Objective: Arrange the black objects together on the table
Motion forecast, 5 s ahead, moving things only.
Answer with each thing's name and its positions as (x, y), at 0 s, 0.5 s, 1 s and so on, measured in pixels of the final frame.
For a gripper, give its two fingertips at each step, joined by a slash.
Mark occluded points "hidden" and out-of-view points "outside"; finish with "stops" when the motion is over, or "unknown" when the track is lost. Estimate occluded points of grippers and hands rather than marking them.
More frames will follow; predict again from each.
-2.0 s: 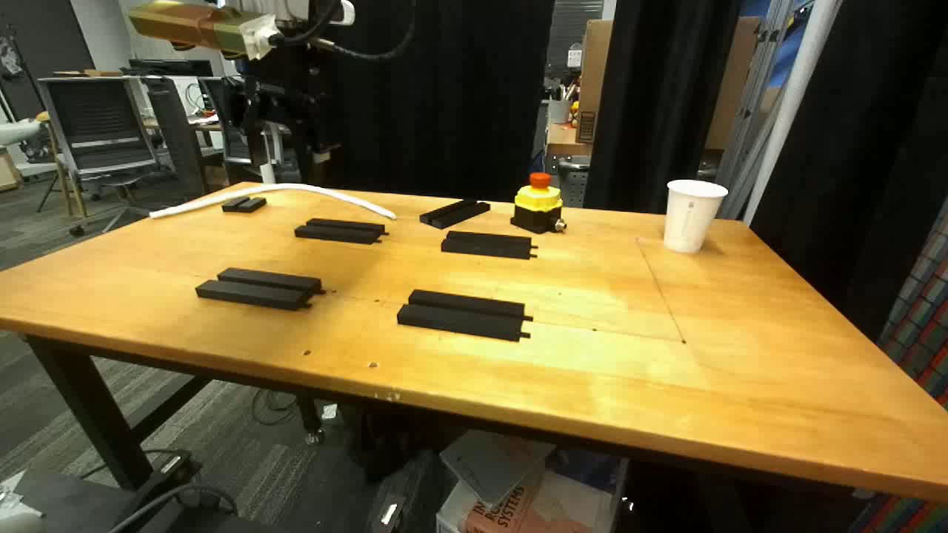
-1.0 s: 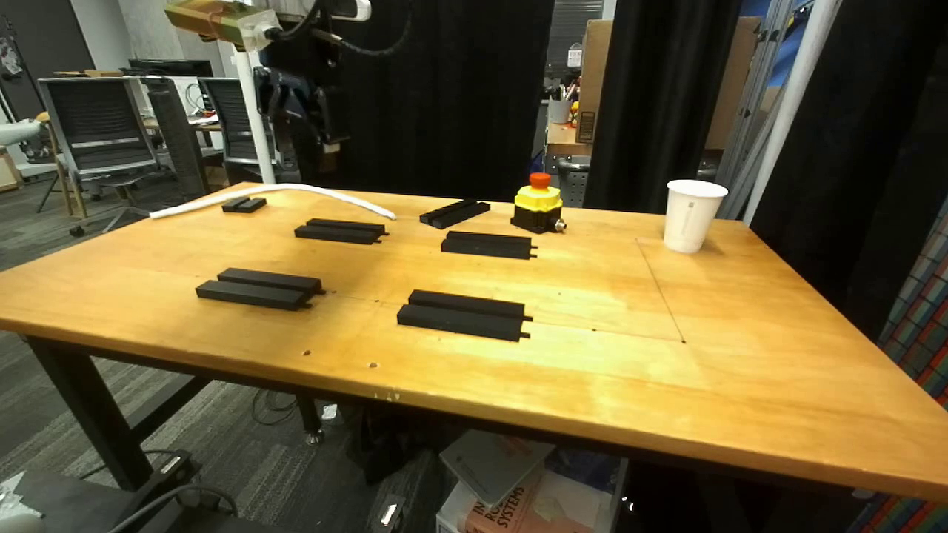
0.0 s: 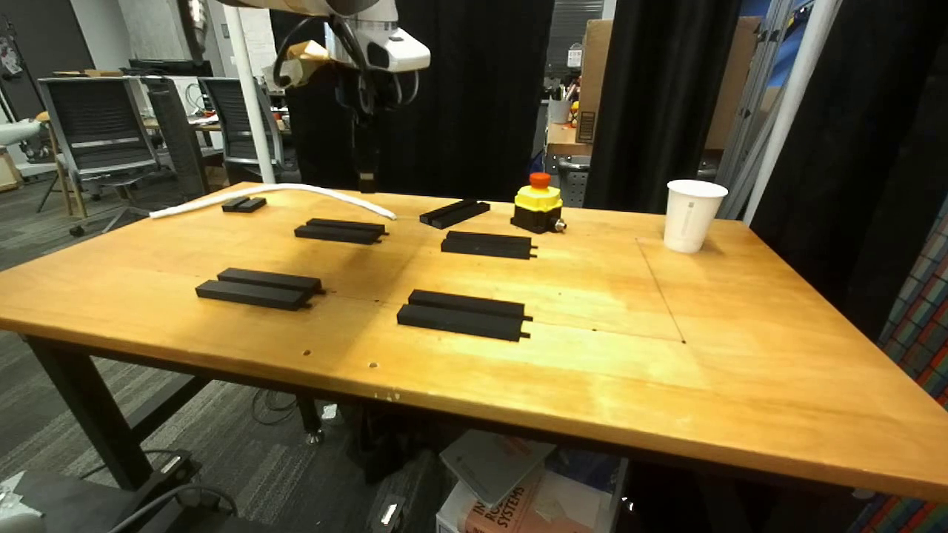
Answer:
black grooved track piece: (462, 315) (462, 315) (462, 315) (462, 315) (461, 314) (455, 309) (450, 305) (426, 297) (381, 286) (370, 290) (363, 296)
gripper: (370, 191)/(370, 167) (377, 242)/(398, 212) (400, 290)/(428, 256) (442, 317)/(459, 281) (457, 331)/(465, 293) (464, 332)/(470, 293) (460, 326)/(468, 295) (432, 318)/(439, 292) (379, 302)/(390, 277) (368, 301)/(383, 277) (356, 313)/(376, 289)

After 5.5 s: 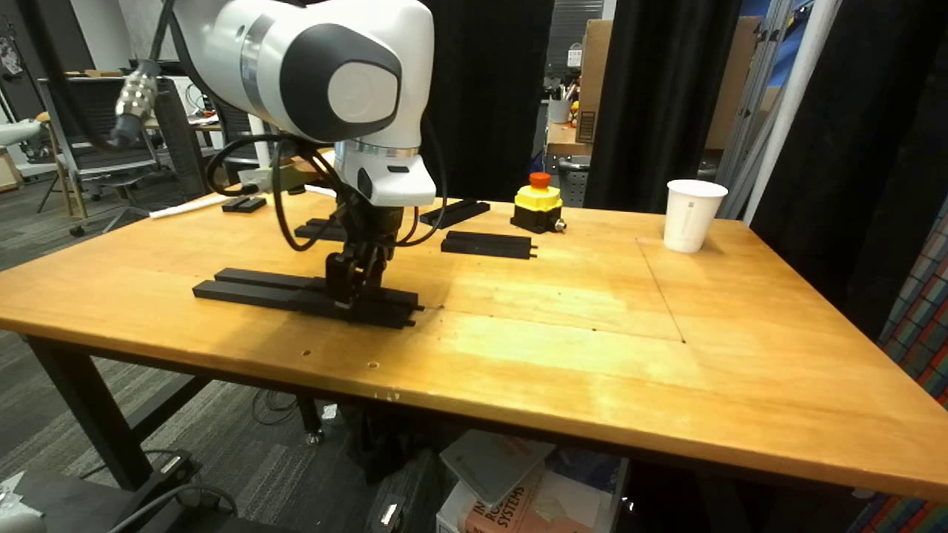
black grooved track piece: (357, 303) (355, 299) (352, 294) (348, 292) (345, 290) stops
gripper: (349, 319)/(370, 294) (356, 317)/(377, 293) (350, 309)/(369, 286) (347, 307)/(364, 284) (346, 307)/(362, 283) (338, 302)/(357, 280) (331, 306)/(358, 276) (355, 273)/(372, 245) (367, 204)/(374, 181) (362, 201)/(368, 180) (337, 216)/(346, 195)

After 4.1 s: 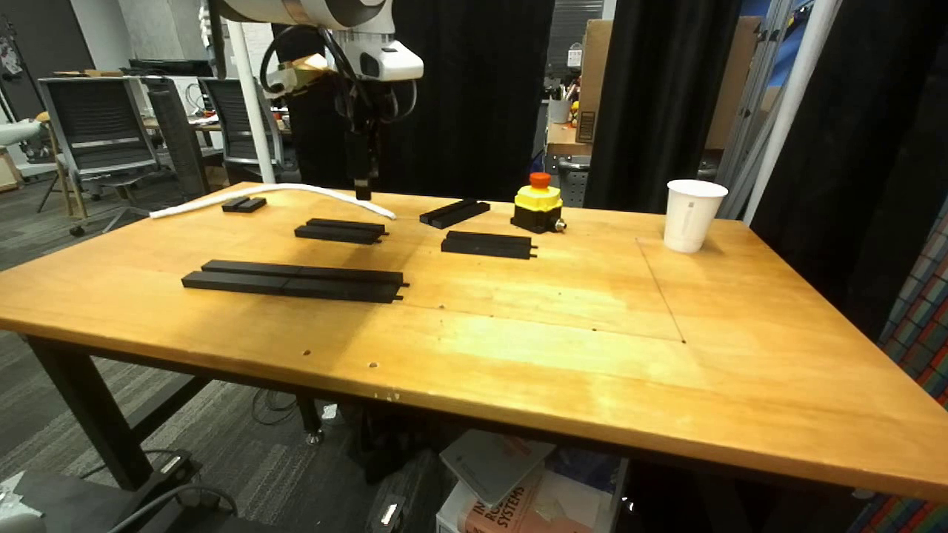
black grooved track piece: (341, 231) (341, 231) (341, 231) (341, 231) (341, 231) (340, 231) (339, 231) (356, 232) (395, 233) (433, 236) (458, 262)
gripper: (366, 199)/(373, 177) (360, 204)/(366, 182) (335, 217)/(343, 197) (328, 231)/(341, 211) (333, 237)/(347, 218) (338, 240)/(352, 220) (338, 242)/(349, 228) (345, 243)/(355, 228) (392, 243)/(402, 228) (436, 245)/(446, 229) (465, 276)/(471, 256)

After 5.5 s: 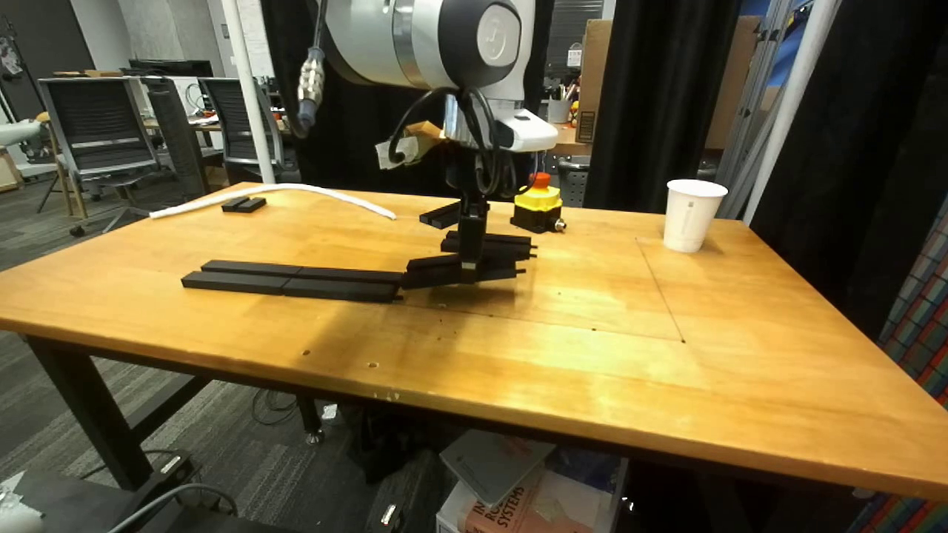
black grooved track piece: (344, 284) (341, 286) (341, 286) (341, 286) (341, 286) (341, 288) (339, 289) (334, 289) (331, 290) (329, 292) (324, 292)
black grooved track piece: (461, 271) (450, 274) (448, 286) (449, 289) (450, 291) (450, 295) (447, 296) (440, 297) (436, 299) (431, 302) (426, 303)
gripper: (468, 284)/(469, 262) (455, 289)/(456, 266) (451, 304)/(454, 280) (454, 306)/(458, 281) (454, 308)/(461, 283) (452, 313)/(459, 287) (450, 314)/(457, 288) (443, 314)/(452, 288) (440, 318)/(451, 292) (434, 321)/(446, 294) (427, 323)/(440, 297)

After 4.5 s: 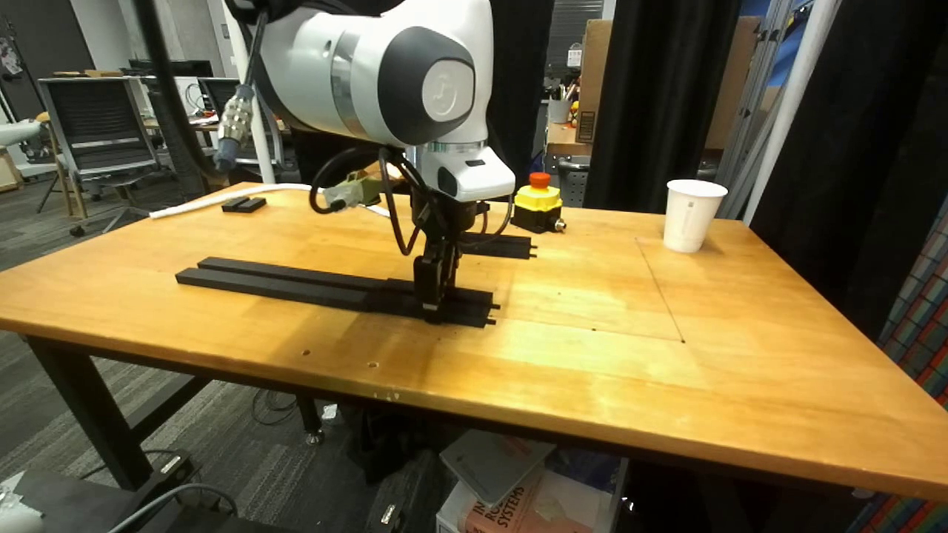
black grooved track piece: (329, 292) (324, 292) (319, 293) (315, 292) (314, 292) (314, 292) (311, 292) (300, 290) (292, 289) stops
black grooved track piece: (235, 277) (231, 277) (227, 277) (224, 277) (224, 277) (224, 277) (221, 276) (213, 275) stops
black grooved track piece: (431, 302) (426, 303) (421, 304) (417, 306) (418, 306) (419, 305) (415, 304) (404, 302) (396, 300) stops
gripper: (435, 321)/(447, 294) (427, 323)/(440, 297) (421, 325)/(435, 299) (418, 325)/(433, 299) (418, 324)/(435, 299) (422, 324)/(435, 299) (420, 324)/(433, 299) (402, 320)/(419, 296) stops

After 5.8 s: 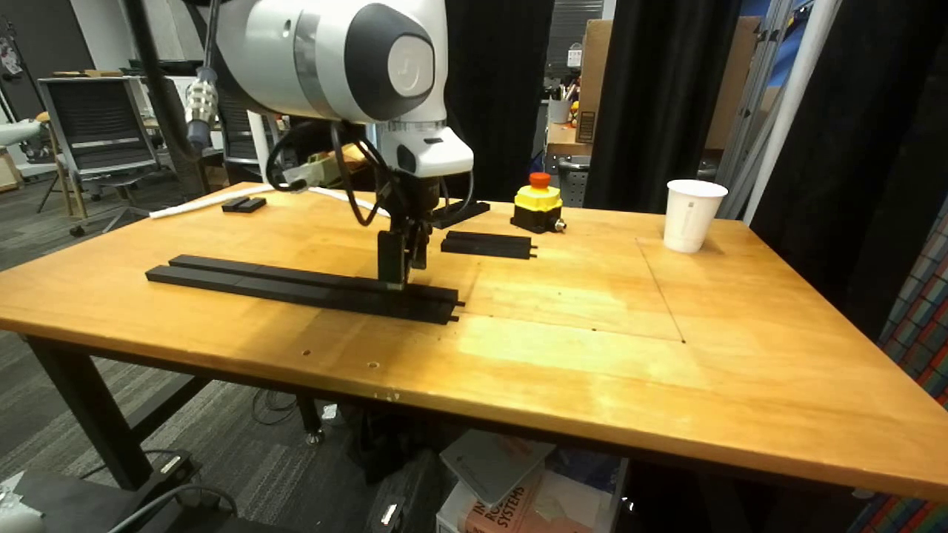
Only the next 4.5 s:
black grooved track piece: (487, 244) (487, 244) (487, 244) (487, 244) (487, 244) (487, 244) (488, 245) (491, 246) (502, 253) (506, 265)
gripper: (401, 302)/(418, 270) (462, 194)/(459, 173) (486, 163)/(478, 143) (470, 207)/(467, 187) (462, 244)/(463, 224) (468, 255)/(472, 235) (482, 260)/(487, 242) (485, 258)/(489, 243) (499, 263)/(504, 247) (494, 279)/(503, 258)

